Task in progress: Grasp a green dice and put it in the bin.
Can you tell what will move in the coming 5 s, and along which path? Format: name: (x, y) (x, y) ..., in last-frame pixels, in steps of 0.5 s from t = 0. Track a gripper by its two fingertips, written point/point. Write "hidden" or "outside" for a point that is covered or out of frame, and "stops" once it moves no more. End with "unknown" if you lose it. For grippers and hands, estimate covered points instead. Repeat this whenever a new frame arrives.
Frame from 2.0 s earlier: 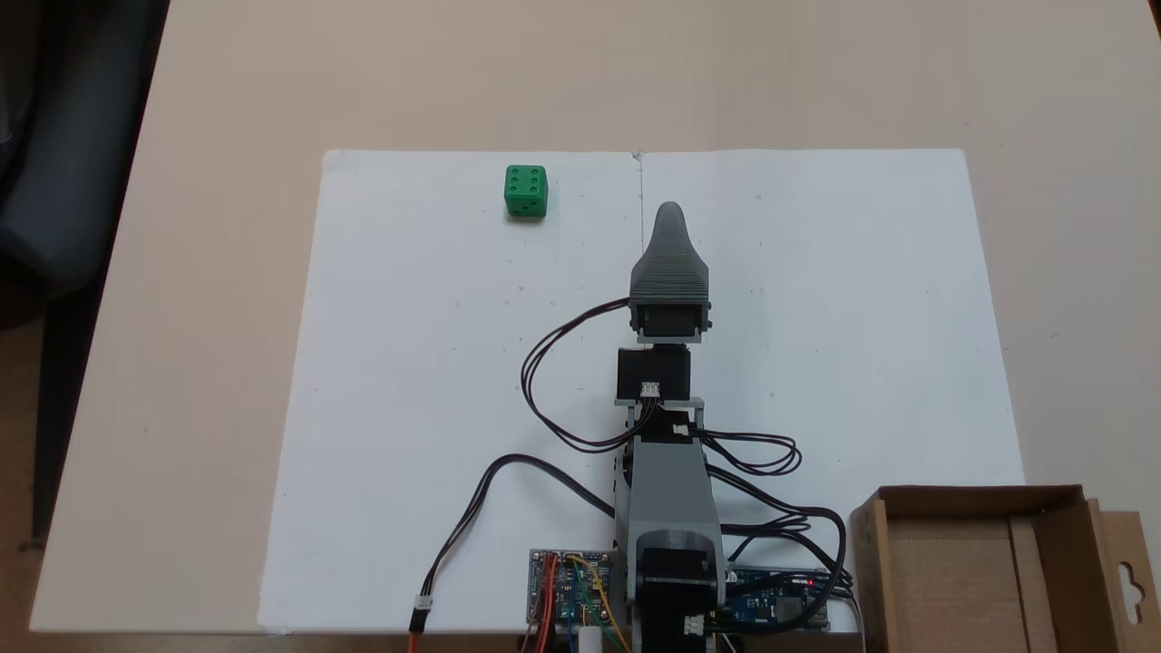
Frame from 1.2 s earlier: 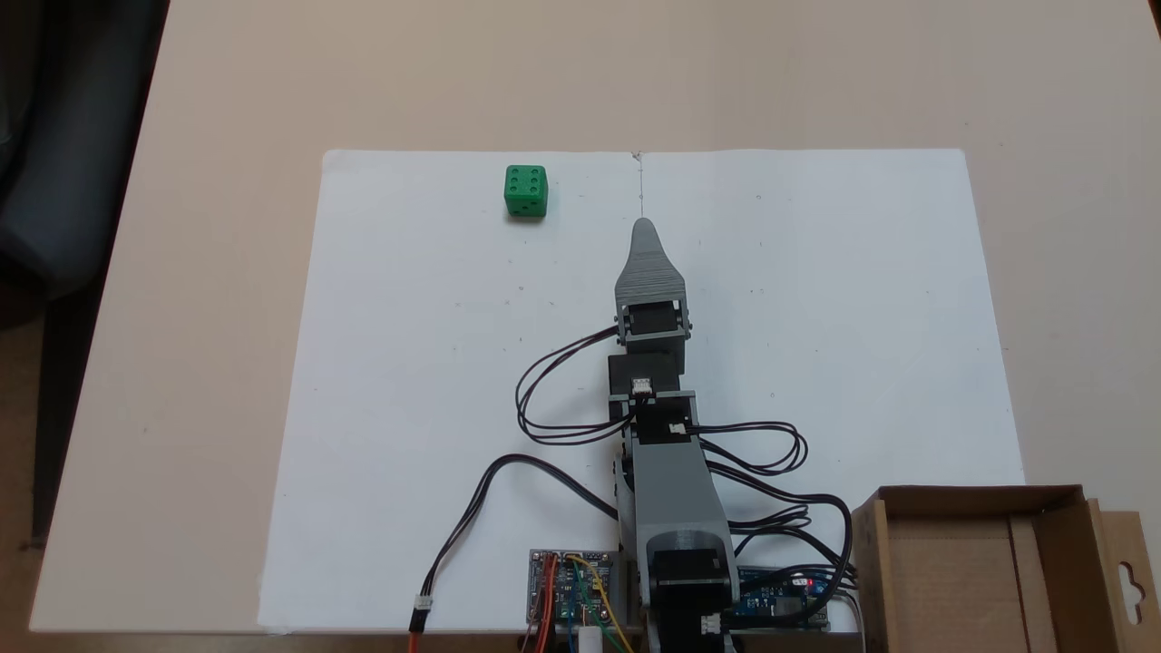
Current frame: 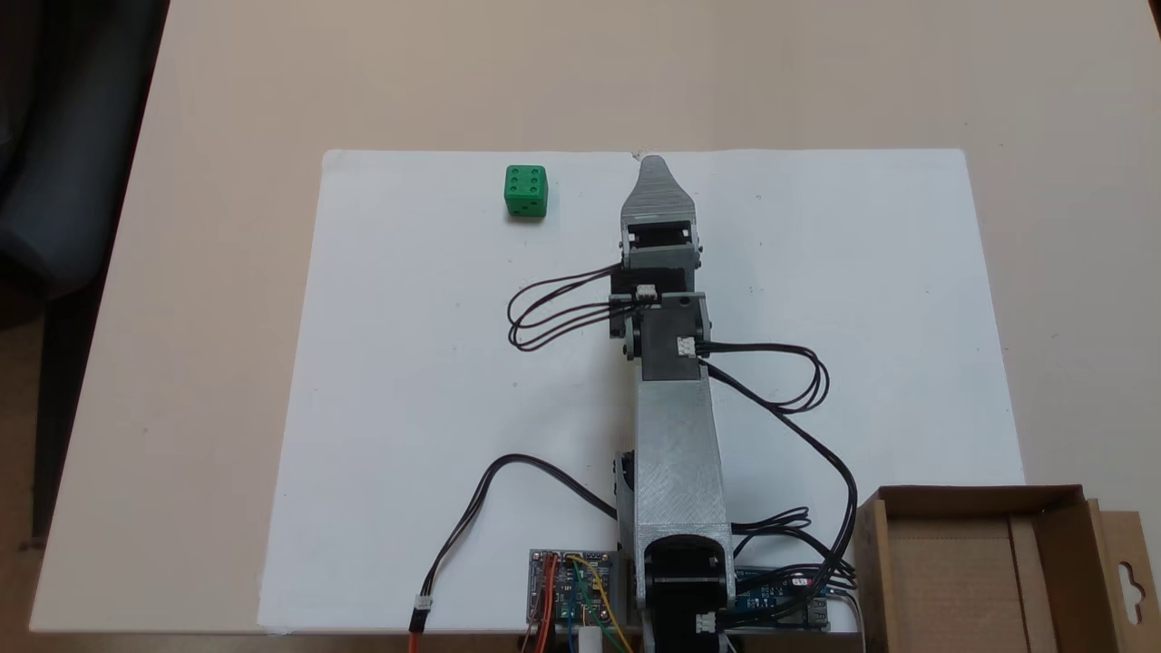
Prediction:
gripper: (646, 105)/(646, 164) (643, 29)/(646, 110) (623, 95)/(630, 176) (611, 83)/(616, 162) (554, 81)/(555, 158) (536, 42)/(536, 122) (529, 44)/(523, 119) (502, 55)/(493, 125) (498, 59)/(490, 125) (512, 57)/(498, 121) (510, 59)/(496, 123)

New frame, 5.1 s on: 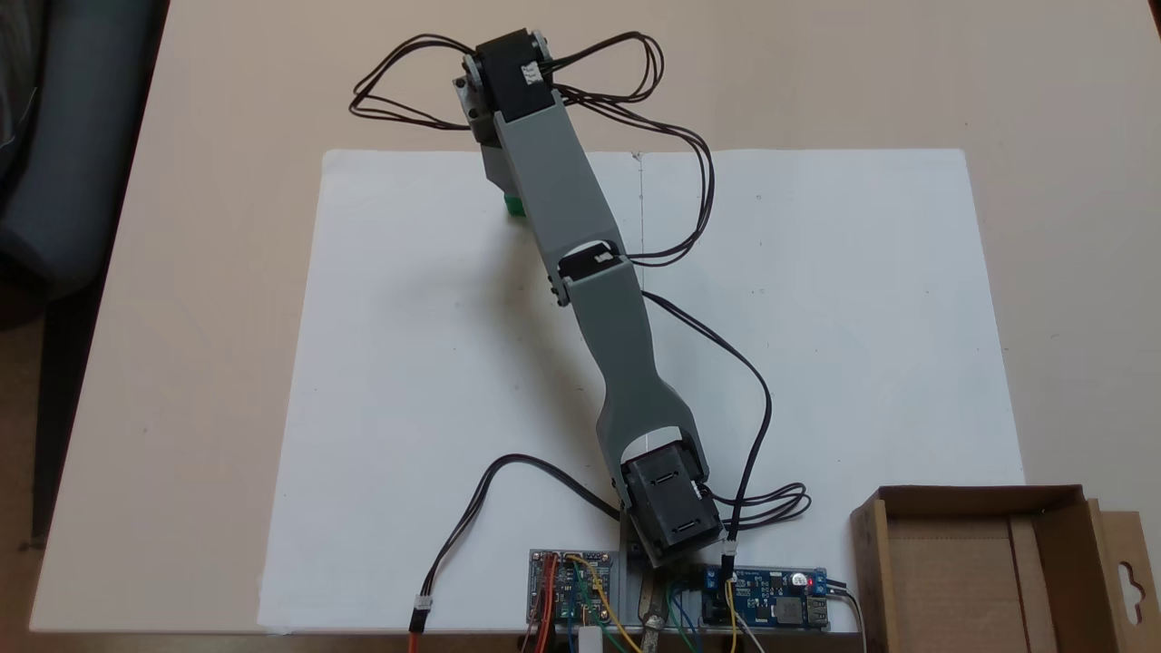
gripper: (509, 59)/(495, 123) (511, 69)/(496, 131) (514, 97)/(500, 154) (517, 114)/(504, 169) (519, 126)/(506, 178) (520, 130)/(507, 182) (518, 132)/(505, 183) (490, 146)/(481, 197) (519, 136)/(506, 187) (511, 139)/(500, 189) (507, 166)/(501, 194)

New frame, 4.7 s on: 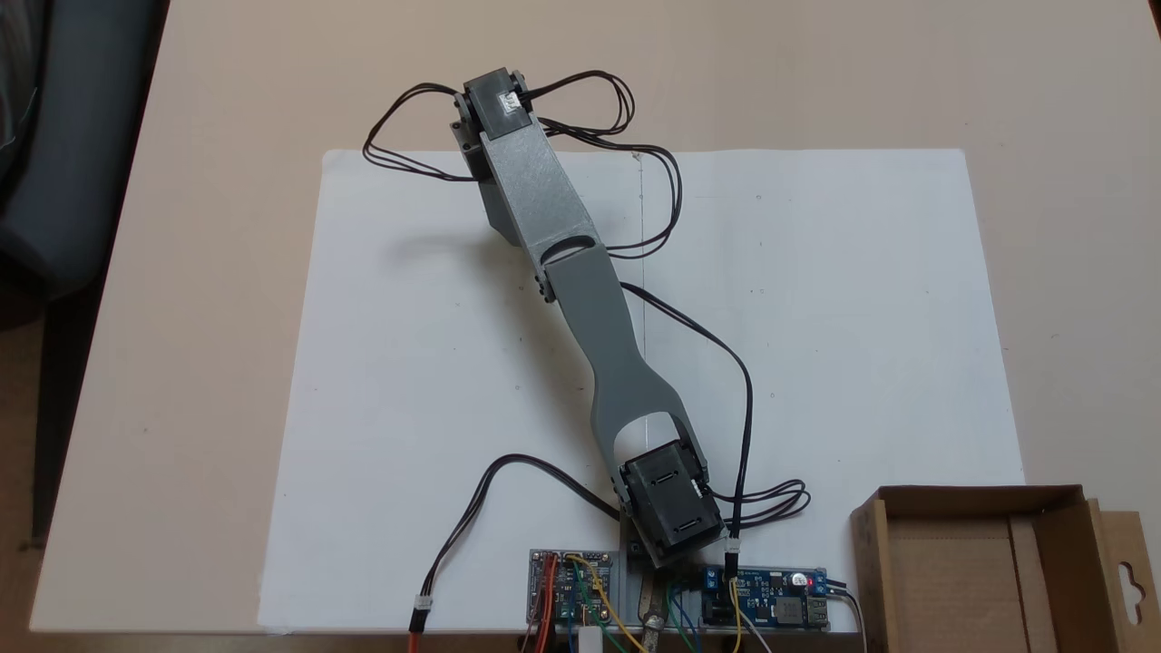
gripper: (509, 150)/(500, 190) (507, 167)/(501, 193) (530, 154)/(522, 180) (723, 119)/(708, 148) (1024, 208)/(986, 236) (1158, 466)/(1106, 480) (1087, 581)/(1044, 587) outside/(1082, 598) outside/(1095, 598) outside/(1075, 474) (972, 200)/(907, 258)

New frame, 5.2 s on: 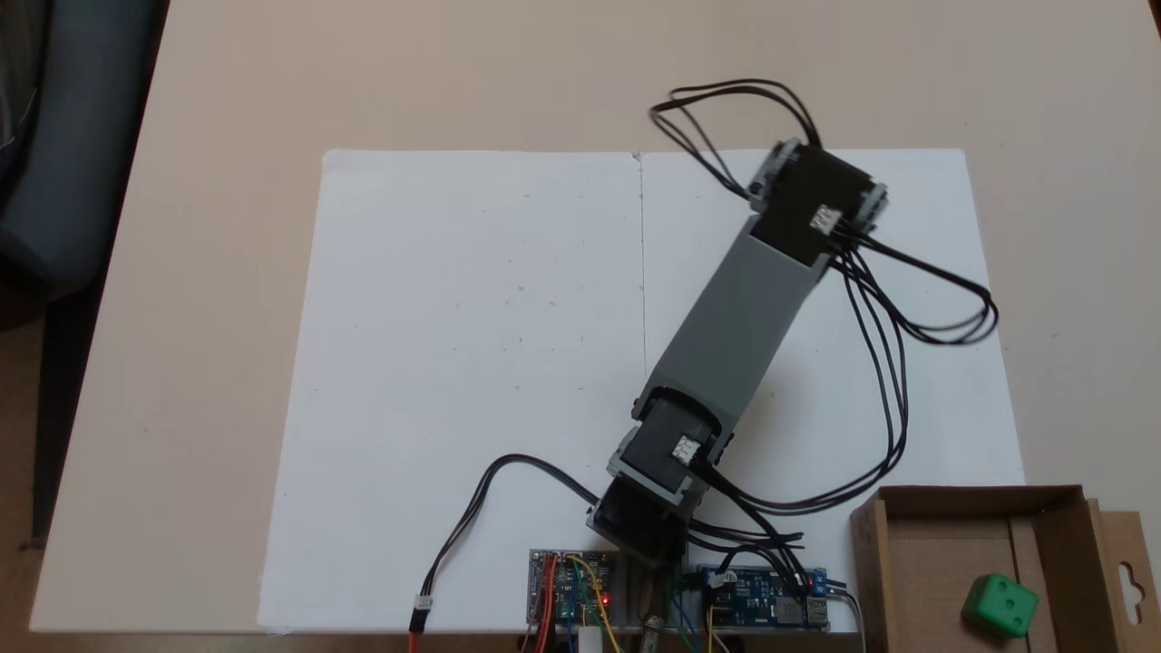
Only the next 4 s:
gripper: (871, 120)/(825, 189) (715, 49)/(700, 125) (723, 48)/(706, 121) (731, 173)/(716, 233) (672, 185)/(670, 234) (672, 208)/(671, 244) (679, 204)/(682, 212) (646, 223)/(648, 212) (666, 222)/(670, 211)

